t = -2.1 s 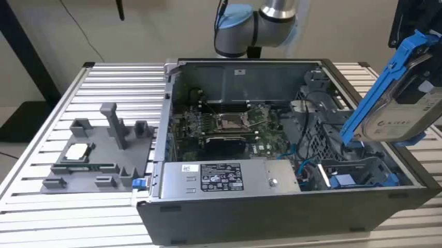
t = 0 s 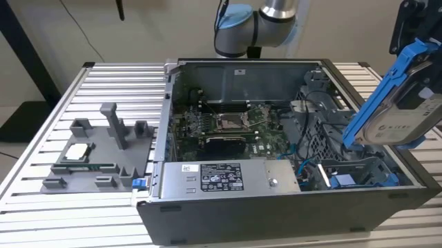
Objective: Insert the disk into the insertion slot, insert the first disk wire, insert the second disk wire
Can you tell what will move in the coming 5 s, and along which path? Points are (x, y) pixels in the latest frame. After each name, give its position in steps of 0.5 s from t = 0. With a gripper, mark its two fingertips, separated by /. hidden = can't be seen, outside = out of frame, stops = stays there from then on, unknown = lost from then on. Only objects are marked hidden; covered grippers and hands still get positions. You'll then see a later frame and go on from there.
hard disk in blue caddy: (407, 101) (406, 102) (405, 104) (403, 108) (400, 112) (398, 116) (396, 119) (394, 121) (393, 122) stops
gripper: (392, 95)/(404, 106) (391, 97)/(403, 108) (390, 98)/(402, 110) (389, 102)/(400, 114) (385, 108)/(396, 120) (383, 112)/(394, 124) (382, 113)/(393, 125) (381, 114)/(392, 126) (379, 116)/(390, 128) stops

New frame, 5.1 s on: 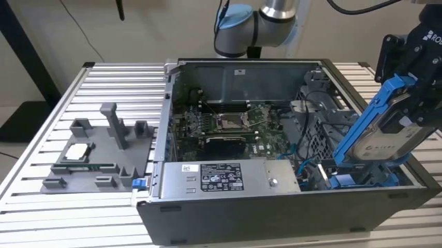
hard disk in blue caddy: (391, 125) (390, 127) (387, 129) (384, 132) (381, 134) (378, 137) (375, 139) (372, 141) (369, 144) (362, 154) (349, 176)
gripper: (378, 119)/(388, 131) (376, 120)/(386, 132) (373, 123)/(383, 135) (369, 126)/(379, 138) (367, 128)/(376, 139) (366, 129)/(375, 141) (364, 132)/(372, 144) (361, 135)/(370, 147) (358, 138)/(366, 150) (353, 138)/(361, 149) (351, 135)/(361, 150)

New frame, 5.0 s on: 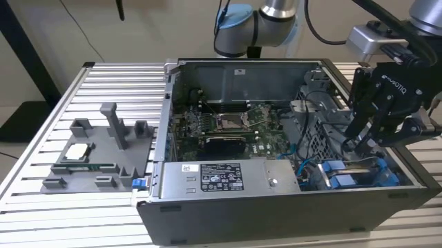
gripper: (351, 135)/(361, 150) (352, 131)/(363, 146) (351, 128)/(362, 142) (351, 123)/(361, 137) (350, 120)/(360, 134) (353, 118)/(362, 132) (353, 119)/(363, 133) (351, 120)/(361, 133) (352, 123)/(358, 132) (353, 125)/(357, 130) (353, 126)/(356, 130)

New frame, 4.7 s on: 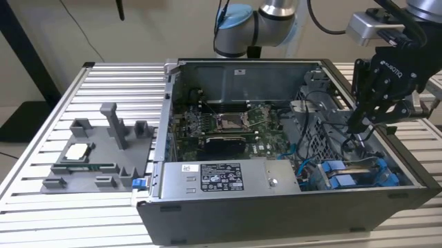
black disk cable: (341, 126) (341, 127) (341, 128) (342, 128) (343, 129) (344, 130) (344, 131) (345, 132) (347, 133) stops
gripper: (354, 126)/(356, 130) (353, 127)/(356, 131) (354, 130)/(357, 134) (356, 133)/(359, 137) (358, 135)/(361, 139) (360, 138)/(363, 142) (362, 141)/(365, 145) (364, 146)/(366, 150) (365, 150)/(368, 154) (366, 153)/(369, 157) (366, 154)/(369, 158)

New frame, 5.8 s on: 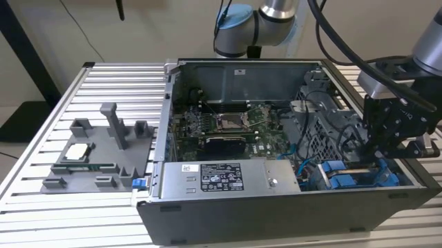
black disk cable: (349, 134) (349, 134) (349, 134) (349, 134) (350, 135) (352, 136) (354, 137) (355, 138) stops
gripper: (367, 155)/(370, 160) (367, 156)/(370, 160) (366, 157)/(369, 161) (365, 158)/(368, 163) (368, 152)/(373, 159) (372, 145)/(378, 153) (377, 139)/(383, 146) (378, 136)/(385, 144) (377, 131)/(383, 138) (378, 127)/(384, 134) (383, 125)/(389, 133)

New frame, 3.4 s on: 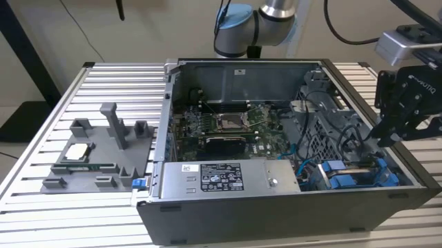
gripper: (378, 137)/(384, 144) (377, 132)/(384, 140) (378, 127)/(384, 134) (382, 126)/(388, 133) (385, 125)/(391, 132) (387, 125)/(394, 132) (387, 126)/(394, 133) (389, 128)/(392, 132) (389, 129)/(391, 131) (388, 129)/(391, 131) (383, 126)/(385, 129)

